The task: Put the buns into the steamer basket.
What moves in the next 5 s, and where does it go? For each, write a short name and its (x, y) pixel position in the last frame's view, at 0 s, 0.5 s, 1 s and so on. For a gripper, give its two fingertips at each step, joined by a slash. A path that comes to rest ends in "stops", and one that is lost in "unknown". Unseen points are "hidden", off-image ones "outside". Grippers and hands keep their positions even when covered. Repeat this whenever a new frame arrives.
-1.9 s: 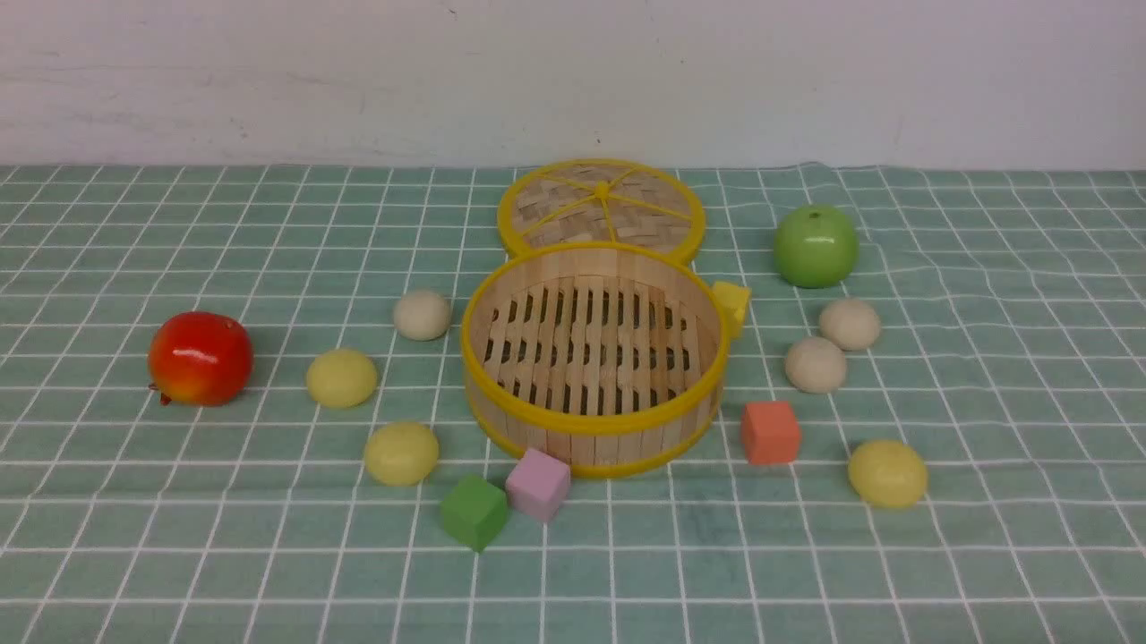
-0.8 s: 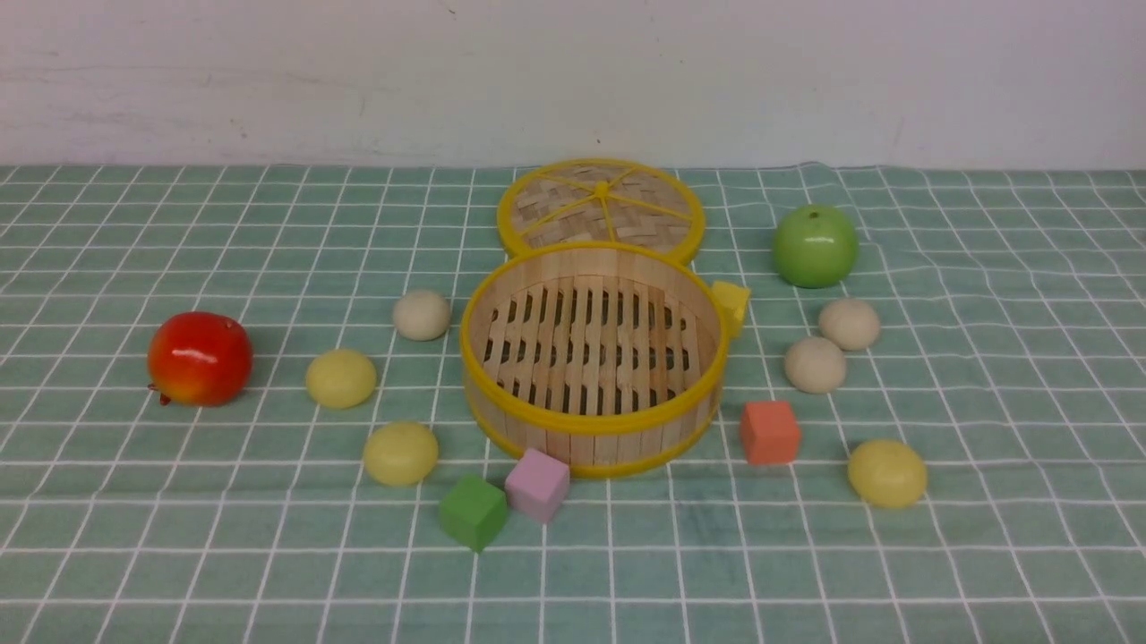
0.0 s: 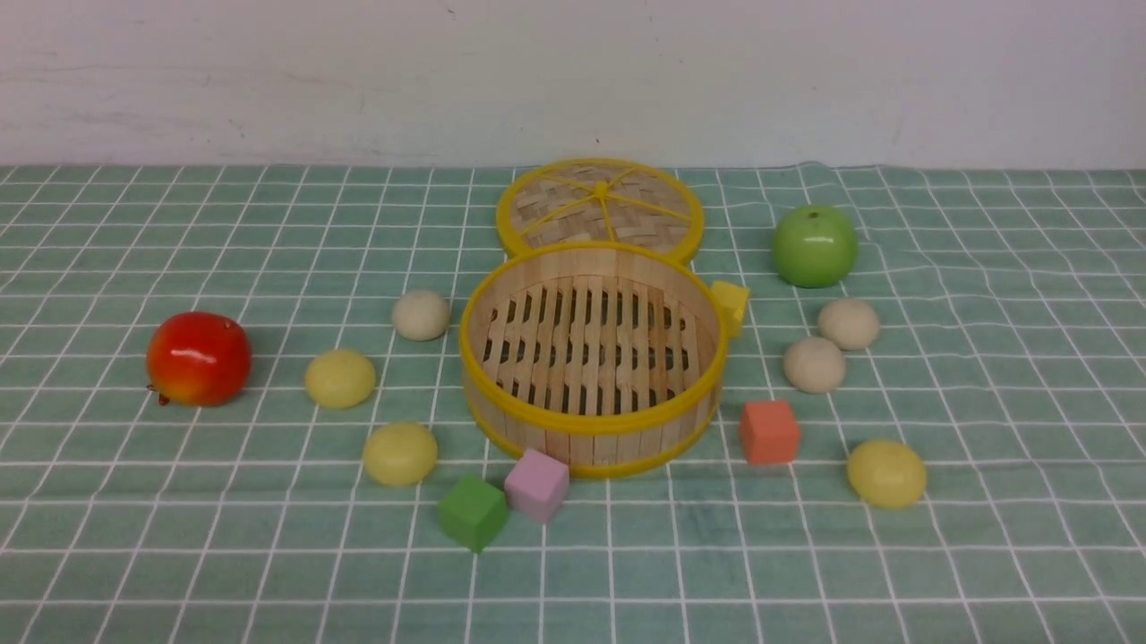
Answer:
yellow bun: (401, 453) (401, 453) (401, 453) (401, 453) (400, 454) (400, 456) (401, 399) (550, 340) (550, 374) stops
robot's left gripper: outside outside/(30, 152) (240, 349)/(274, 328) (363, 411)/(399, 409) (402, 401)/(438, 403) (400, 436)/(434, 440) (418, 381)/(418, 381) (567, 291)/(567, 291) (545, 337)/(576, 332) (342, 177)/(407, 187) (300, 309)/(342, 311)

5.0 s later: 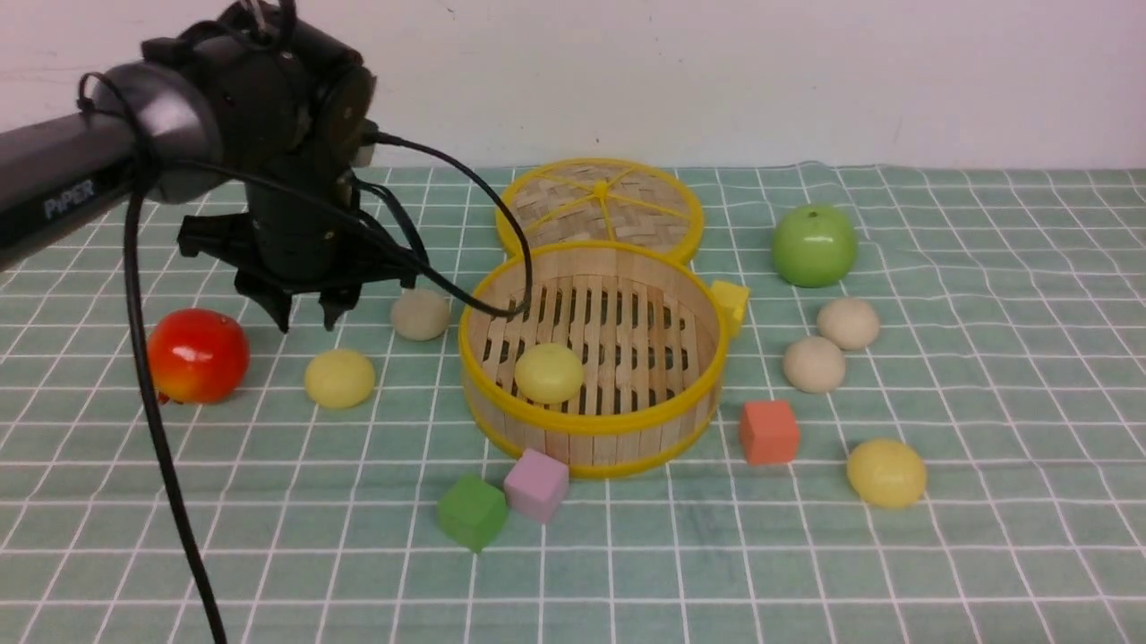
yellow bun: (340, 377) (340, 377) (340, 377) (340, 377) (340, 377) (337, 378) (334, 379) (359, 341) (461, 274) (524, 294) (523, 313)
robot's left gripper: (300, 309)/(342, 311) (260, 316)/(296, 308) (322, 348)/(353, 339) (325, 357)/(356, 348) (334, 329)/(367, 324) (322, 355)/(354, 352) (326, 361)/(352, 358) (342, 346)/(342, 346) (499, 234)/(500, 234) (531, 281)/(531, 281) (513, 287)/(546, 283)

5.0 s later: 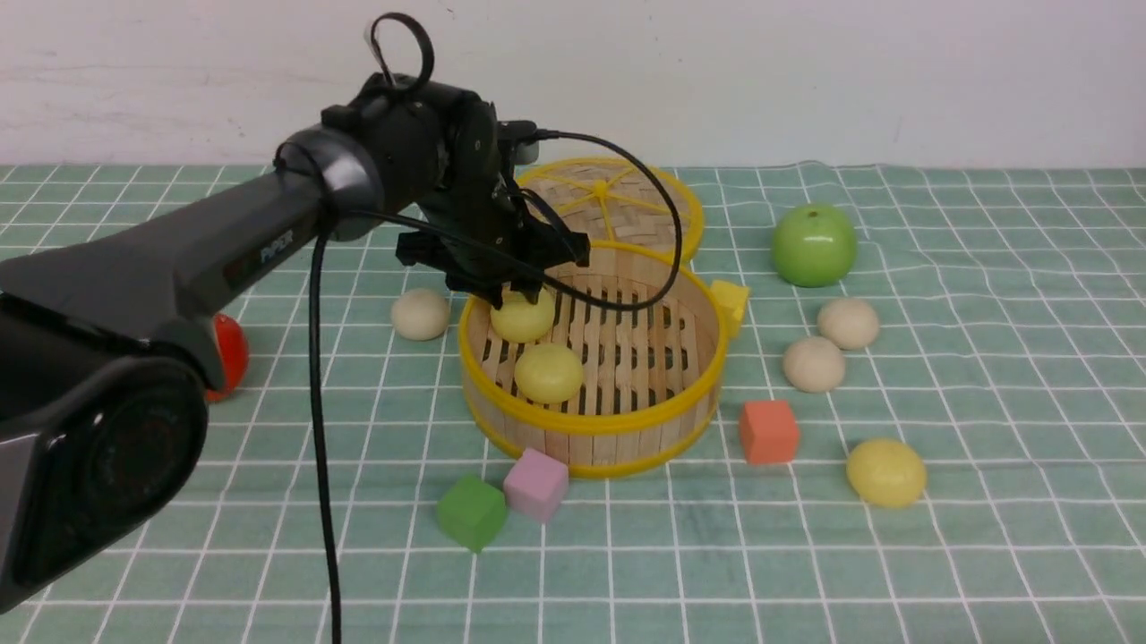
white bun: (421, 315) (421, 315) (421, 315) (421, 315) (421, 317) (478, 220) (545, 250) (584, 274) (581, 283) stops
robot's left gripper: (513, 287)/(546, 283) (429, 224)/(484, 216) (393, 253)/(443, 241) (405, 279)/(450, 268) (422, 295)/(435, 291) (473, 187)/(474, 186) (630, 236)/(632, 236) (592, 249)/(599, 248) (555, 209)/(606, 204) outside outside

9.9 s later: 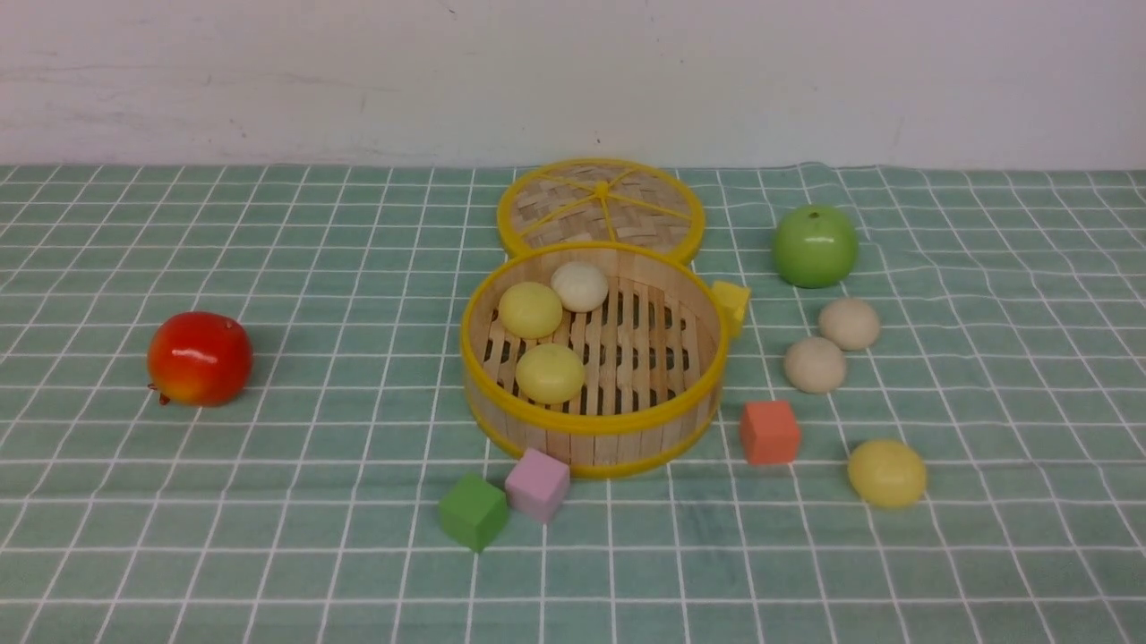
yellow bun: (886, 472) (886, 472) (886, 472) (886, 472) (886, 473) (877, 451) (787, 397) (626, 362) (623, 376) stops
robot's right gripper: outside outside (987, 419)/(1025, 420) (881, 427)/(914, 425) (871, 451)/(902, 447) (875, 454)/(879, 454) (797, 321)/(799, 321) (621, 340)/(623, 340) (610, 359)/(627, 354) (776, 262)/(829, 251) (808, 337)/(842, 335)

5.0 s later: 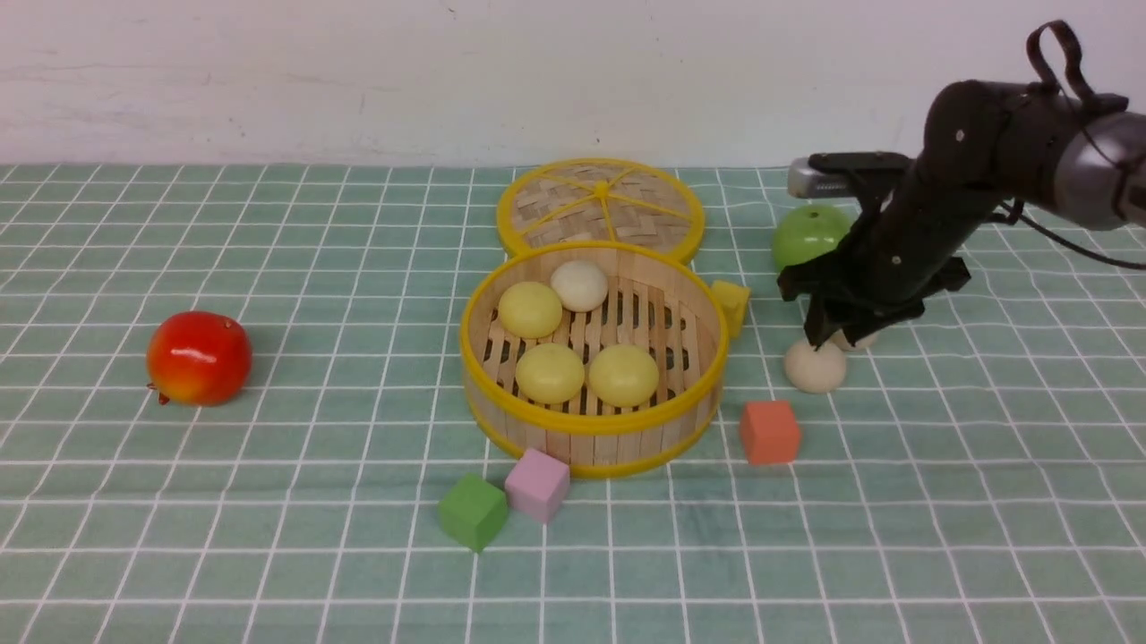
white bun: (815, 365) (813, 365) (734, 247) (657, 292) (602, 326) stops
white bun: (849, 324) hidden (849, 324) (849, 324) (849, 324) (849, 324) (849, 324) (849, 325) (851, 320) (723, 309) (663, 318)
robot's right gripper: (808, 337)/(842, 335) (806, 361)/(825, 360) (740, 238)/(743, 238) (598, 294)/(601, 294) (591, 317)/(612, 312) (726, 227)/(781, 213) (837, 297)/(868, 296) (831, 307)/(860, 307) (845, 305)/(847, 305) (700, 246)/(702, 246) (657, 308)/(670, 308)

